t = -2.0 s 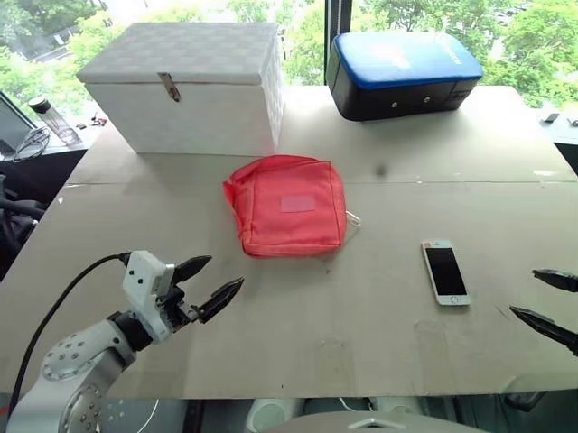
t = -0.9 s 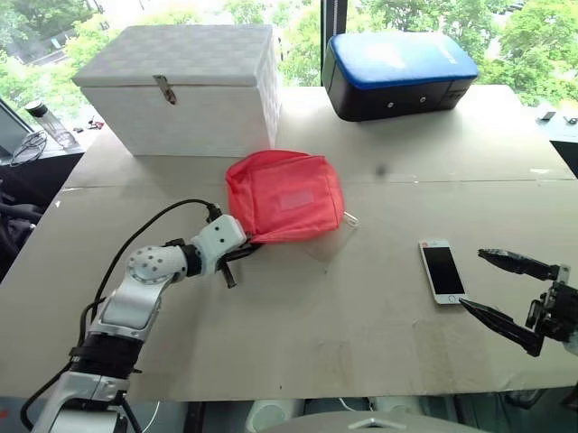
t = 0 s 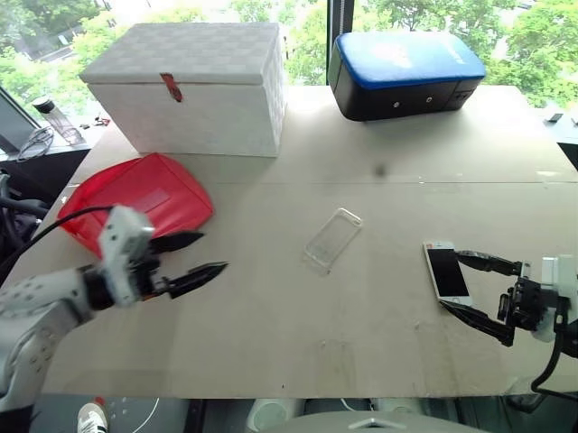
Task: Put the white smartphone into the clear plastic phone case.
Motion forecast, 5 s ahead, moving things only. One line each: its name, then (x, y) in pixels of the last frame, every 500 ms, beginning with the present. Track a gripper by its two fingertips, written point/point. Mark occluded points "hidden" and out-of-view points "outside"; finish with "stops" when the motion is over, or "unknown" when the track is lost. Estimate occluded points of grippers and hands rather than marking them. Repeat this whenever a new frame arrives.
red fabric pouch: (136, 206) (125, 213) stops
clear plastic phone case: (331, 239) (331, 239) (325, 235) (313, 229) (316, 230) (313, 231) (313, 234) (312, 249) (326, 255) stops
left gripper: (205, 234)/(228, 263) (280, 229)/(287, 265) (308, 239)/(307, 264) (316, 252)/(317, 256) (325, 234)/(336, 247) (317, 215)/(324, 238) (315, 233)/(309, 255) (323, 253)/(325, 258) (335, 247)/(338, 255) (322, 222)/(337, 262) (327, 221)/(345, 263)
right gripper: (452, 254)/(439, 300) (449, 259)/(429, 306) (446, 258)/(424, 305) (445, 258)/(421, 303) (442, 257)/(420, 302) (458, 265)/(437, 309) (503, 270)/(476, 314) (495, 266)/(465, 305) (466, 265)/(437, 294) (454, 279)/(418, 284) (449, 270)/(415, 272)

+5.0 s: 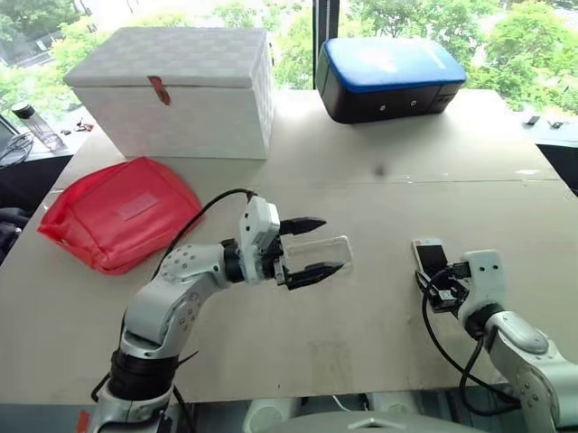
white smartphone: (436, 269) (434, 271) (423, 264) (376, 249) (340, 258) (333, 255) (327, 253) stops
left gripper: (327, 221)/(345, 263) (288, 256)/(294, 307) (286, 253)/(301, 302) (265, 263)/(292, 301) (250, 279)/(280, 318) (247, 284)/(277, 322) (245, 288)/(275, 326) (244, 287)/(275, 325) (234, 271)/(266, 306) (224, 273)/(253, 310) (226, 276)/(255, 314)
right gripper: (449, 270)/(415, 272) (447, 270)/(416, 279) (436, 263)/(413, 277) (381, 237)/(373, 267) (340, 241)/(344, 276) (331, 238)/(339, 271) (324, 235)/(335, 267) (323, 231)/(336, 272) (294, 251)/(295, 256) (294, 261)/(294, 266) (294, 262)/(294, 268)

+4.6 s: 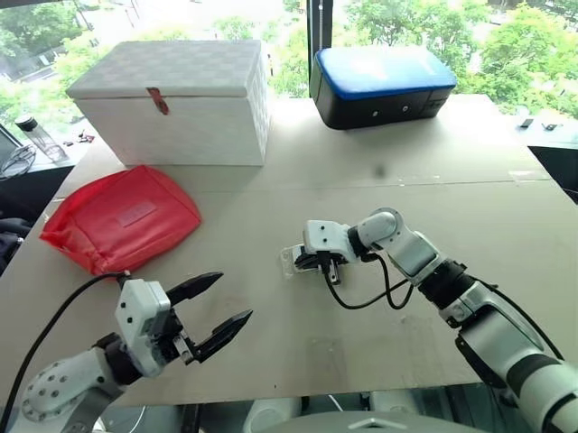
left gripper: (224, 273)/(253, 310) (227, 276)/(255, 314) (230, 279)/(257, 318) (231, 279)/(258, 318) (232, 279)/(258, 319) (229, 283)/(256, 321) (225, 289)/(252, 328) (223, 288)/(250, 327) (224, 287)/(252, 326) (227, 285)/(254, 324) (237, 278)/(264, 316)
right gripper: (294, 261)/(294, 266) (293, 263)/(294, 268) (296, 267)/(297, 272) (310, 281)/(312, 286) (322, 289)/(324, 294) (315, 274)/(317, 279) (299, 266)/(301, 270) (300, 265)/(303, 270) (294, 265)/(297, 270) (290, 264)/(292, 269) (294, 261)/(297, 266)

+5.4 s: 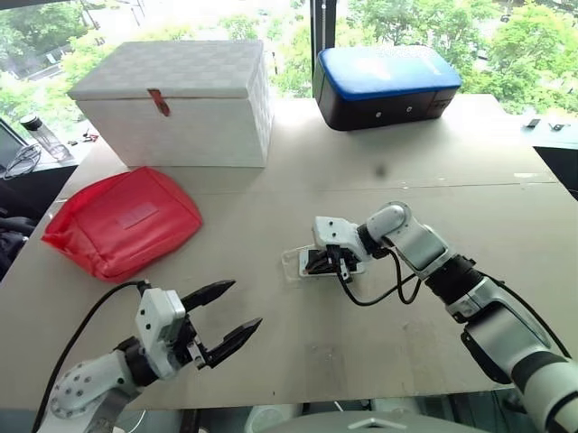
clear plastic phone case: (315, 261) (312, 260) (312, 260) (305, 254) (305, 253) stops
white smartphone: (331, 261) (331, 255) (331, 260) (325, 259) (323, 252) (321, 243) stops
left gripper: (236, 281)/(263, 318) (237, 267)/(265, 302) (248, 258)/(274, 292) (247, 259)/(273, 292) (249, 259)/(275, 293) (250, 260)/(277, 293) (251, 261)/(277, 295) (250, 262)/(277, 296) (250, 263)/(277, 297) (249, 265)/(272, 291) (255, 268)/(258, 272)
right gripper: (305, 267)/(308, 272) (312, 256)/(314, 260) (351, 279)/(354, 283) (343, 268)/(346, 272) (333, 269)/(335, 274) (325, 261)/(327, 265) (319, 256)/(322, 260) (301, 251)/(304, 255) (296, 253)/(298, 258) (305, 246)/(307, 250) (334, 209)/(336, 212)

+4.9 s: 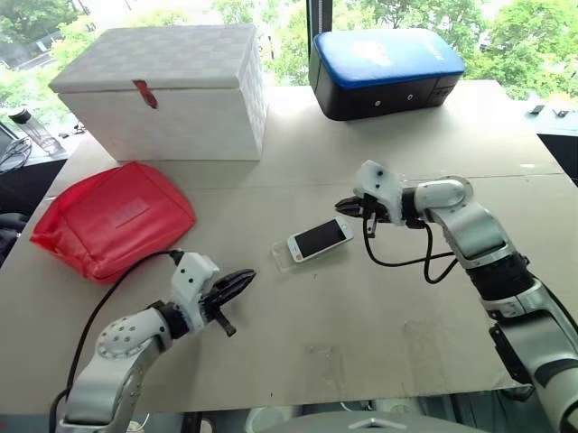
clear plastic phone case: (304, 250) (304, 249) (305, 248) (328, 247) (339, 250) (340, 253) (340, 253) (340, 255) stops
white smartphone: (320, 240) (311, 243) (304, 246) (327, 245) (339, 248) (340, 250) (340, 250) (340, 253) stops
left gripper: (253, 270)/(256, 273) (262, 262)/(265, 265) (269, 253)/(272, 256) (292, 247)/(294, 251) (289, 240)/(292, 244) (288, 235)/(290, 238) (325, 244)/(328, 248) (332, 254)/(335, 258) (333, 254)/(335, 259) (336, 248)/(337, 255) (328, 236)/(330, 242)
right gripper: (334, 206)/(336, 209) (334, 221)/(335, 225) (335, 235)/(337, 240) (358, 237)/(359, 241) (378, 239)/(379, 244) (386, 233)/(387, 237) (358, 242)/(359, 246) (357, 241)/(358, 246) (360, 244)/(361, 248) (363, 251)/(364, 256) (370, 243)/(368, 249)

